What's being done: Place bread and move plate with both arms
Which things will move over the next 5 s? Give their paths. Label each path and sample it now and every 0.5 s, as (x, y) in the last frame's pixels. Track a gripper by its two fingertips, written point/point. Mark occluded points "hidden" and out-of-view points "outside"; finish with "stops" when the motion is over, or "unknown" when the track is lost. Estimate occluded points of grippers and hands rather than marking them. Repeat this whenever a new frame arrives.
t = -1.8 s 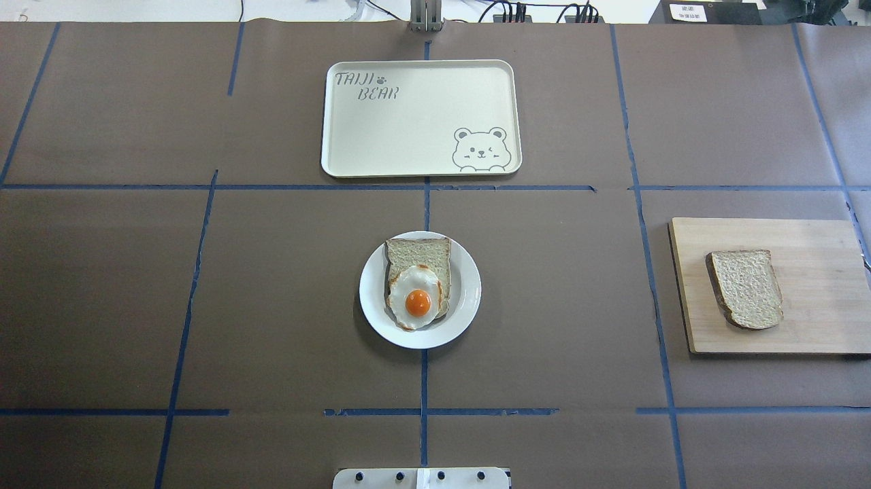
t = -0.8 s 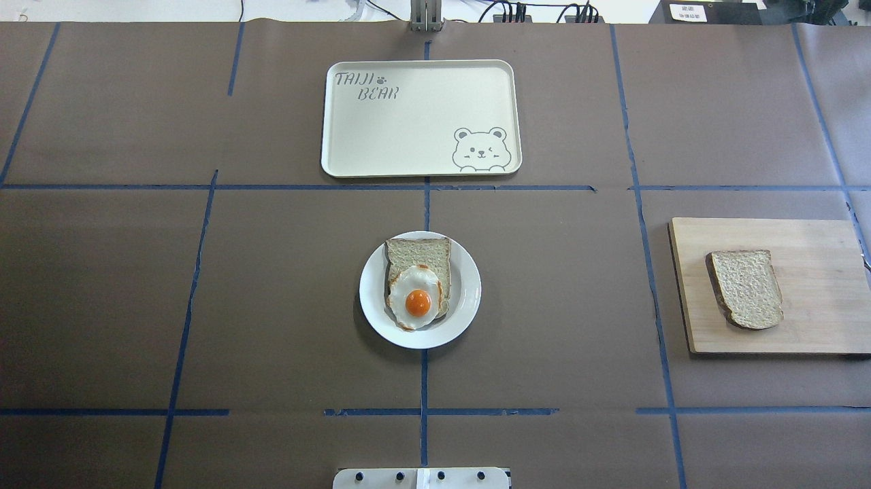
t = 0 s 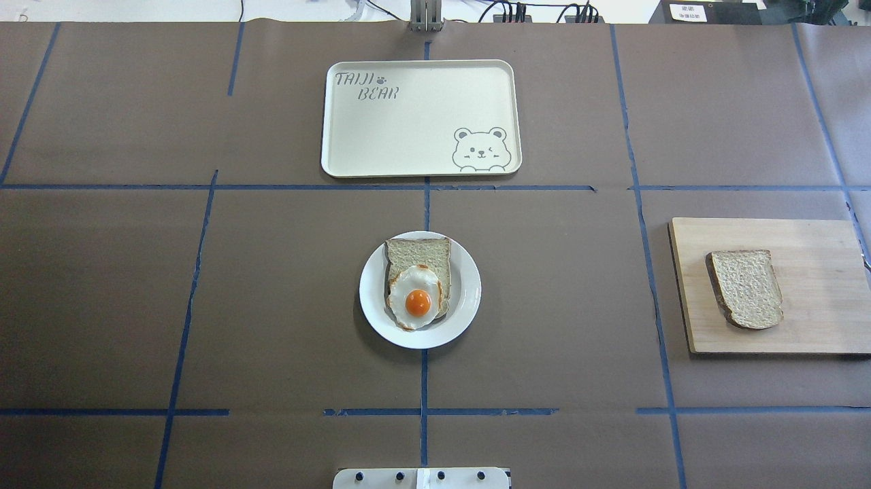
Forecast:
robot's right gripper: outside outside outside outside (809, 253)/(857, 260) (771, 268)/(816, 273) (751, 274)/(796, 278) (755, 279)/(799, 284) (756, 280)/(794, 285) (761, 282)/(782, 284) (768, 283)/(772, 284)

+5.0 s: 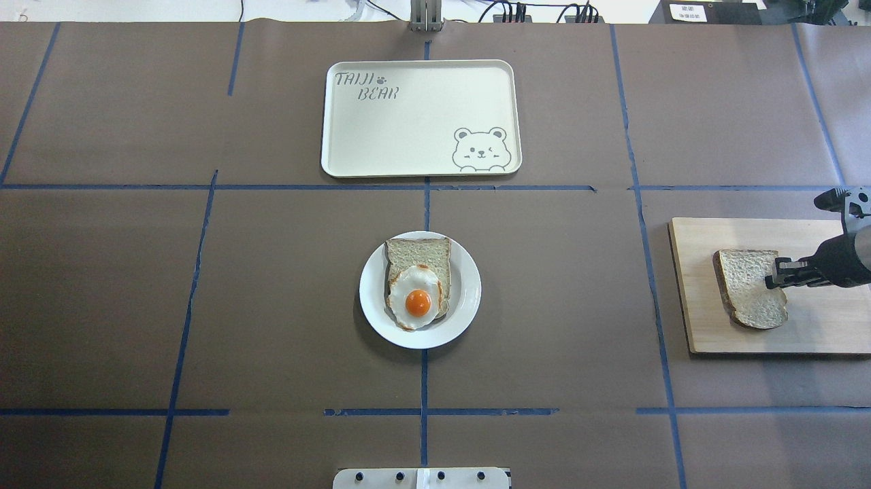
plain bread slice: (751, 288) (741, 286) (727, 249) (711, 209) (556, 194) (492, 218) (448, 250) (418, 273) (417, 277) stops
robot's right gripper: (768, 283)/(772, 284) (762, 279)/(766, 280) (771, 261)/(774, 262) (738, 204)/(741, 205) (585, 180)/(588, 182) (476, 235)/(479, 237) (450, 262)/(453, 263) (442, 269)/(445, 269) (442, 281)/(444, 281) (439, 262)/(461, 266) (494, 189)/(536, 204)

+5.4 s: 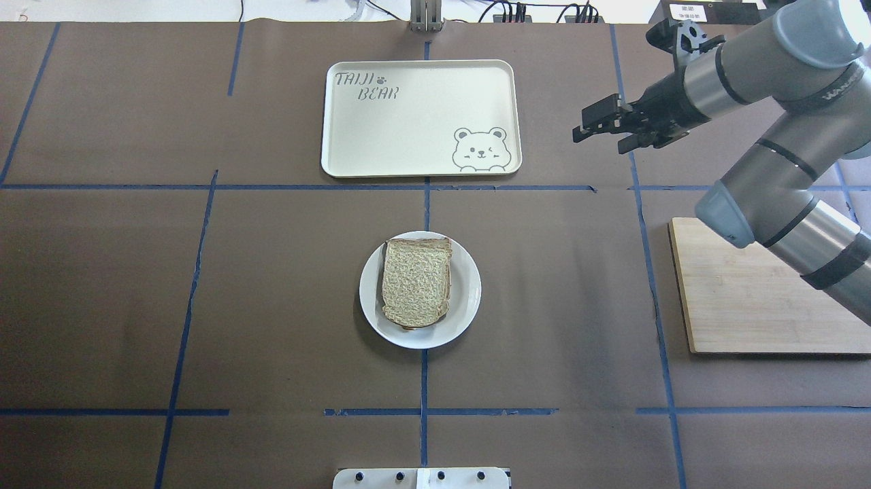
plain bread slice: (416, 283) (416, 283) (416, 283) (416, 283) (416, 283) (416, 283) (416, 283) (417, 282) (421, 280) (428, 272) (445, 245)
round white plate: (421, 289) (421, 289) (421, 289) (421, 289) (421, 289) (421, 289) (421, 289) (421, 289) (424, 287) (431, 281) (448, 256)
egg-topped bread slice: (418, 278) (418, 278) (418, 278) (418, 278) (418, 278) (418, 278) (418, 278) (419, 278) (422, 276) (428, 270) (442, 246)
robot's left gripper: outside (95, 151)/(136, 133) (206, 182)/(242, 156) (286, 239)/(318, 213) (334, 273)/(359, 255) (351, 285)/(371, 271) (364, 300)/(381, 289) (372, 309)/(386, 301) (378, 309)/(389, 303) (388, 300)/(393, 297) (406, 280)/(408, 279)
robot's right gripper: (577, 138)/(619, 148) (679, 126)/(724, 120) (793, 131)/(840, 118) outside outside outside outside outside outside outside outside

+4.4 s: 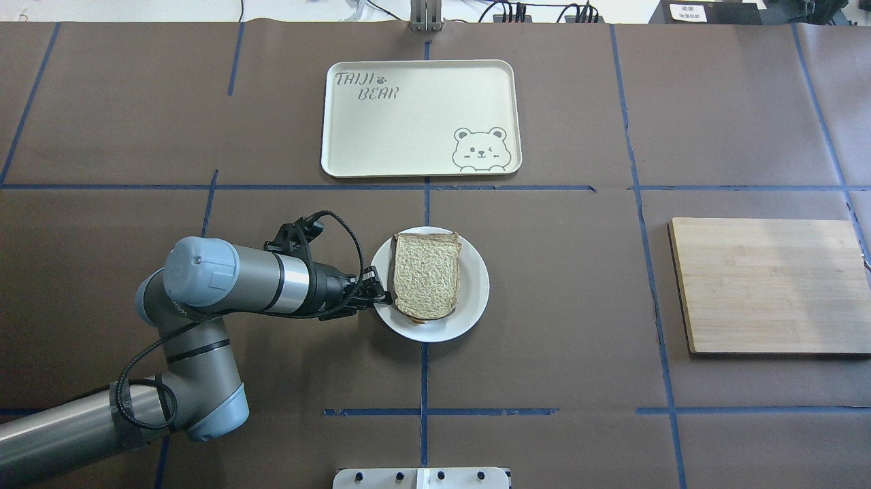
plain bread slice: (426, 274) (443, 248) (450, 214) (436, 165) (421, 116) (415, 94) (412, 93) (409, 94) stops
round white plate: (429, 284) (446, 259) (453, 225) (440, 176) (426, 127) (421, 105) (416, 104) (412, 105) stops
egg-topped bread slice: (426, 273) (441, 249) (446, 216) (432, 168) (418, 120) (412, 99) (410, 98) (407, 99) stops
robot's left gripper: (386, 302)/(392, 299) (405, 283)/(406, 282) (427, 243)/(428, 242) (422, 197)/(423, 195) (406, 143)/(407, 141) (405, 134)/(405, 132) (398, 127)/(399, 122) (357, 133)/(371, 97) (248, 97)/(276, 58) (35, 81)/(77, 61) outside

